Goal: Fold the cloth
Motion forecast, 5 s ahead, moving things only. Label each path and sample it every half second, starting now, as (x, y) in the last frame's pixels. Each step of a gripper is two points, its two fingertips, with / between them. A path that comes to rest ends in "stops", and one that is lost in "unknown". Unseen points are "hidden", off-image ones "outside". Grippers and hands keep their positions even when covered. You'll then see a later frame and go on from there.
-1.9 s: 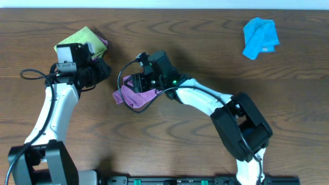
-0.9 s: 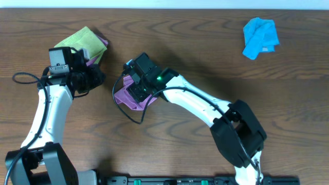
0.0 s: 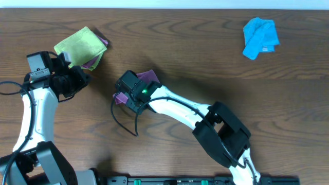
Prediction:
purple cloth: (137, 88) (137, 85) (139, 84) (150, 86) (169, 88) (170, 88) (171, 87) stops
robot's left gripper: (90, 77)/(90, 77) (91, 76)/(91, 76) (91, 76)/(91, 76) (91, 76)/(91, 76) (92, 76)/(92, 76) (99, 87)/(109, 77) (125, 106)/(134, 97) (146, 104)/(156, 99) (151, 101)/(163, 95) (162, 104)/(172, 98) (169, 100)/(169, 100)
robot's right gripper: (135, 101)/(137, 99) (142, 79)/(142, 79) (143, 62)/(143, 62) (176, 70)/(176, 70) (202, 81)/(215, 81) (193, 72)/(207, 74) (195, 67)/(207, 67) (194, 66)/(204, 66) (193, 68)/(203, 68) (194, 69)/(203, 69) (196, 71)/(207, 71)

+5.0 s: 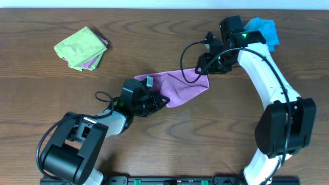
purple cloth: (173, 87) (173, 86) (172, 86) (172, 87) (171, 84) (170, 60) (169, 36) (166, 55) (161, 75) (159, 88) (163, 94)
robot's left gripper: (169, 100)/(169, 100) (168, 99)/(168, 99) (164, 98)/(164, 98) (164, 99)/(165, 99) (159, 91)/(159, 91) (145, 22)/(145, 22) (136, 24)/(136, 24) (135, 51)/(135, 51) (132, 85)/(132, 85) (135, 110)/(135, 110) (124, 112)/(135, 106)
robot's right gripper: (196, 71)/(207, 71) (203, 75)/(215, 74) (197, 76)/(208, 76) (191, 75)/(199, 75) (195, 71)/(195, 71) (207, 16)/(207, 16) (208, 32)/(208, 32) (202, 53)/(202, 53) (202, 80)/(202, 80) (192, 98)/(192, 98) (195, 94)/(210, 93)

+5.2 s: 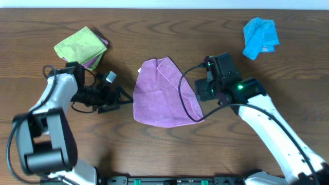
purple cloth: (165, 96) (165, 96) (165, 96) (165, 96) (168, 96) (170, 97) (170, 99) (171, 100) (169, 98) (169, 96) (169, 93)
robot's left gripper: (120, 106)/(132, 101) (119, 106)/(132, 100) (125, 118)/(136, 111) (134, 113)/(142, 107) (148, 118)/(155, 113) (153, 118)/(153, 118) (154, 123)/(158, 120) (161, 128)/(161, 128) (157, 124)/(157, 124) (156, 122)/(156, 122) (157, 113)/(157, 113)
robot's right gripper: (196, 87)/(212, 84) (190, 81)/(201, 78) (202, 82)/(215, 80) (201, 83)/(214, 81) (205, 90)/(217, 88) (202, 105)/(218, 102) (200, 105)/(215, 102) (199, 103)/(215, 99) (198, 109)/(215, 103) (200, 112)/(213, 107) (206, 106)/(206, 106)

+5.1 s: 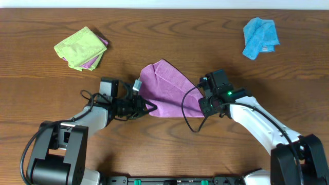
purple cloth: (169, 92) (169, 91) (169, 91) (166, 68) (163, 39) (162, 25) (159, 27) (157, 43) (160, 65) (160, 82) (169, 92)
robot's left gripper: (157, 108)/(157, 107) (156, 106)/(157, 106) (156, 106)/(157, 106) (150, 78)/(150, 77) (129, 12)/(129, 12) (130, 11)/(130, 11) (130, 31)/(130, 31) (123, 10)/(123, 10) (124, 64)/(124, 64) (127, 96)/(127, 96) (124, 101)/(124, 101)
robot's right gripper: (202, 107)/(211, 103) (203, 107)/(212, 104) (206, 107)/(208, 107) (200, 76)/(200, 76) (209, 30)/(209, 30) (210, 18)/(210, 18) (205, 31)/(205, 31) (205, 16)/(205, 16) (204, 63)/(204, 63) (204, 98)/(204, 98) (210, 107)/(220, 106)

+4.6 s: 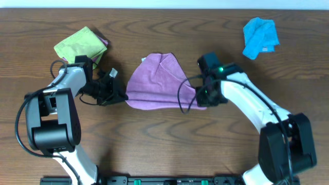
purple cloth: (160, 85) (171, 94) (176, 98) (176, 98) (176, 98) (176, 98) (176, 98) (176, 97) (177, 95) stops
robot's left gripper: (127, 99)/(127, 98) (124, 101)/(125, 101) (139, 92)/(144, 89) (151, 79)/(162, 77) (149, 80)/(155, 79) (147, 88)/(151, 87) (147, 90)/(150, 90) (147, 90)/(150, 90) (149, 89)/(150, 89) (153, 87)/(153, 87) (153, 87)/(153, 87)
robot's right gripper: (206, 104)/(206, 104) (209, 104)/(225, 103) (195, 82)/(209, 78) (180, 69)/(194, 64) (176, 71)/(188, 65) (171, 75)/(183, 68) (170, 73)/(180, 67) (175, 71)/(176, 70) (179, 66)/(182, 65) (179, 64)/(183, 62) (178, 64)/(184, 62)

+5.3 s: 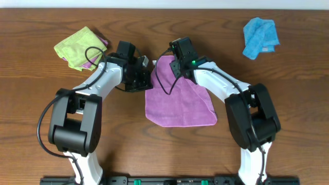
purple cloth: (178, 95) (178, 95) (178, 95) (179, 94) (182, 93) (185, 91) stops
robot's left gripper: (153, 87)/(153, 87) (153, 87)/(153, 87) (153, 87)/(153, 87) (153, 87)/(153, 87) (153, 87)/(153, 87) (153, 87)/(153, 87) (125, 92)/(139, 82) (130, 105)/(142, 97) (148, 103)/(158, 98) (157, 108)/(163, 105) (159, 111)/(159, 111)
robot's right gripper: (177, 65)/(184, 62) (178, 66)/(184, 64) (178, 68)/(183, 66) (186, 65)/(186, 65) (210, 61)/(210, 61) (217, 67)/(235, 64) (205, 67)/(231, 67) (211, 100)/(231, 104) (205, 105)/(222, 110) (204, 113)/(222, 119) (208, 113)/(227, 120)

